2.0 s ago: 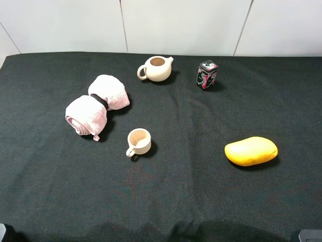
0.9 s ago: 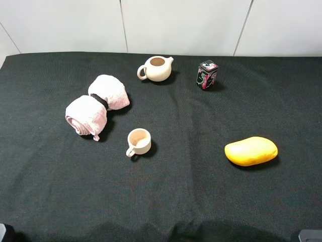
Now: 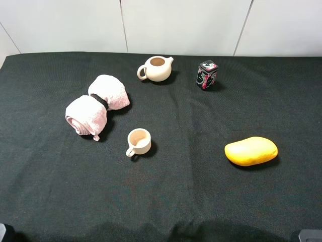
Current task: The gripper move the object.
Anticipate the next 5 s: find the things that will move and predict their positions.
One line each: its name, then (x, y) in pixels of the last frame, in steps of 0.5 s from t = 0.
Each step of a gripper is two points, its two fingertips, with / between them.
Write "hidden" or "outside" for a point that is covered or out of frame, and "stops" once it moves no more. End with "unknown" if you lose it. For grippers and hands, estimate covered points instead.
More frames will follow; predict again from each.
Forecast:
black robot gripper: outside outside outside outside outside outside (0, 78)/(22, 79) (1, 66)/(37, 68) (35, 70)/(68, 72) (60, 82)/(90, 85) (71, 90)/(99, 93)

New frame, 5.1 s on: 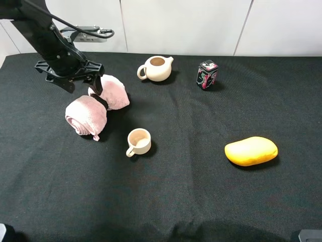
black robot gripper: (72, 92)/(100, 94) (78, 92)/(105, 95) (81, 95)/(107, 99) (85, 100)/(110, 104) (85, 104)/(110, 109) (85, 105)/(111, 110) (86, 105)/(111, 110) (86, 105)/(111, 111) (87, 106)/(110, 111) (90, 106)/(108, 111) (92, 106)/(106, 111)

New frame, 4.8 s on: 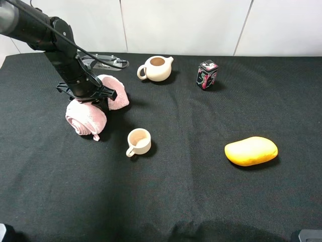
rolled pink towel with black band: (97, 105) (97, 105) (96, 94) (91, 69) (86, 45) (83, 26) (88, 27) (100, 33) (122, 45) (150, 57) (178, 72)
black robot gripper: (92, 106)/(106, 111) (92, 106)/(106, 111) (92, 95)/(107, 101) (88, 73)/(103, 79) (83, 50)/(99, 57) (81, 32)/(97, 39) (86, 32)/(102, 39) (98, 38)/(112, 45) (118, 51)/(132, 59) (146, 62)/(159, 71) (172, 78)/(183, 88)

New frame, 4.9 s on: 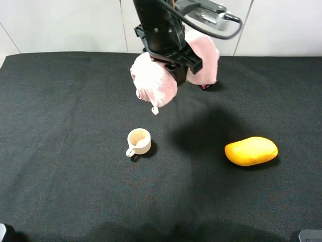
rolled pink towel with black band: (175, 69) (188, 81) (201, 94) (214, 107) (213, 122) (212, 127) (212, 128) stops
black robot gripper: (169, 75)/(180, 85) (182, 87)/(192, 97) (194, 99)/(204, 109) (207, 110)/(216, 121) (206, 123)/(215, 133) (206, 127)/(215, 136) (206, 128)/(215, 137) (206, 128)/(215, 137) (203, 125)/(217, 140) (200, 123)/(219, 143) (201, 122)/(220, 143)

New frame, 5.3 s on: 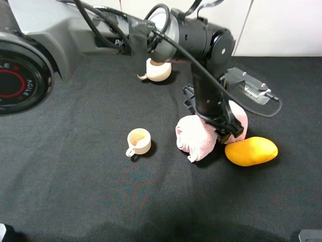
black robot gripper: (203, 121)/(222, 143) (206, 102)/(230, 124) (210, 82)/(237, 105) (208, 57)/(239, 80) (188, 17)/(222, 37) outside outside (12, 21)/(53, 30) (3, 72)/(16, 75) outside outside

